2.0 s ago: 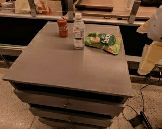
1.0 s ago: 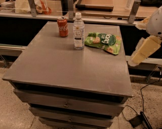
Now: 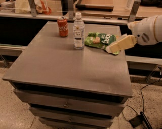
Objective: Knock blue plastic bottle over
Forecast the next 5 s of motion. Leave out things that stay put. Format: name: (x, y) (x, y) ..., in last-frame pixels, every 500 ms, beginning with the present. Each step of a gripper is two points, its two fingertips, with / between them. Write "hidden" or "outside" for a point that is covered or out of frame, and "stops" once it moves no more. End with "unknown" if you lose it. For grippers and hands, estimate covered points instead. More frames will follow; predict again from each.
clear plastic bottle with white cap: (79, 32) (79, 32) (79, 32) (79, 32) (79, 32) (79, 32) (79, 32) (79, 32) (79, 31) (82, 27) (86, 23)
robot gripper: (107, 50)/(128, 24) (102, 45)/(125, 22) (100, 43)/(124, 21) (96, 42)/(119, 21) (89, 40)/(111, 19) (83, 37)/(103, 18) (75, 37)/(94, 19) (72, 34)/(87, 21) (69, 32)/(80, 22) (74, 28)/(83, 19) (78, 26)/(87, 13)

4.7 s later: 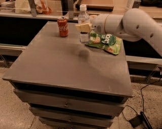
clear plastic bottle with white cap: (84, 25) (88, 22) (88, 19) (86, 18) (81, 19) (75, 24) (69, 31) (68, 37) (69, 40) (66, 44) (63, 50)
robot gripper: (75, 26)/(85, 17) (80, 26)/(87, 11) (80, 26)/(86, 7) (78, 26)/(83, 5) (75, 29)/(78, 6) (71, 35)/(70, 11) (69, 43)/(60, 22) (69, 49)/(58, 29) (69, 52)/(57, 35) (68, 55)/(55, 39) (64, 60)/(51, 45)

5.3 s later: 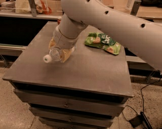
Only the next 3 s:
clear plastic bottle with white cap: (60, 52) (60, 55) (60, 56) (61, 58) (61, 59) (61, 60) (63, 60)
robot gripper: (62, 62)/(49, 48) (62, 65)/(49, 52) (62, 66)/(49, 52) (65, 67)/(48, 53) (69, 68)/(47, 50) (74, 69)/(47, 46) (79, 68)/(52, 40)

